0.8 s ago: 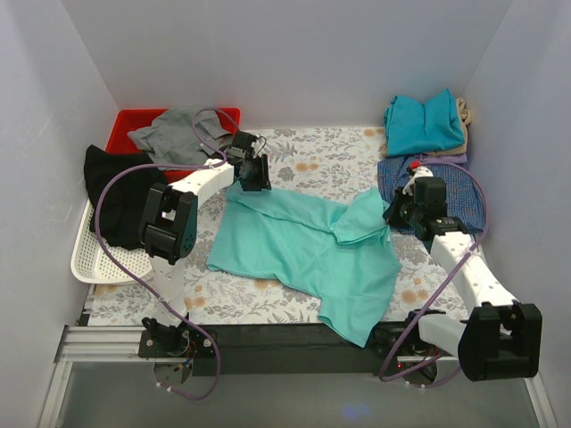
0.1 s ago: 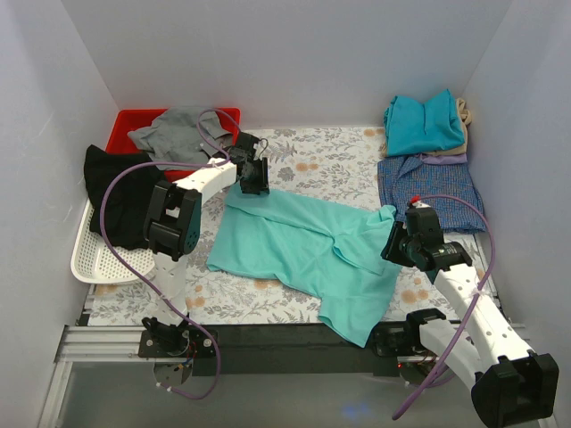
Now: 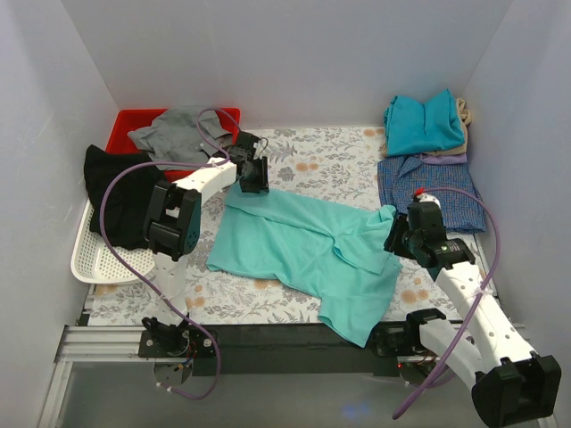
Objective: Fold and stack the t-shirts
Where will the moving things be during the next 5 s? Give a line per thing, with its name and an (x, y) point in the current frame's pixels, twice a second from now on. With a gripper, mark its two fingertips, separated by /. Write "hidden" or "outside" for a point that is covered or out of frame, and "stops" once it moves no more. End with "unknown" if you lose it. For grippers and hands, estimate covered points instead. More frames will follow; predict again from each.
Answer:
mint green t-shirt: (316, 253) (316, 253) (316, 253) (315, 252) (314, 251) (312, 250) (312, 250) (312, 247) (316, 244) (341, 242) (342, 243)
robot's left gripper: (259, 192)/(268, 191) (265, 187)/(275, 186) (266, 188)/(275, 187) (257, 194)/(266, 193) (255, 193)/(264, 191) (255, 189)/(264, 187) (255, 190)/(264, 188) (249, 193)/(263, 190) (257, 190)/(259, 190) (266, 207)/(268, 206) (261, 200)/(268, 198)
robot's right gripper: (386, 243)/(399, 246) (387, 220)/(400, 223) (389, 220)/(394, 221) (404, 208)/(404, 208) (406, 211)/(424, 217) (391, 211)/(410, 217) (375, 209)/(392, 212) (365, 211)/(380, 213) (372, 207)/(372, 207) (394, 171)/(394, 171) (390, 180)/(398, 181)

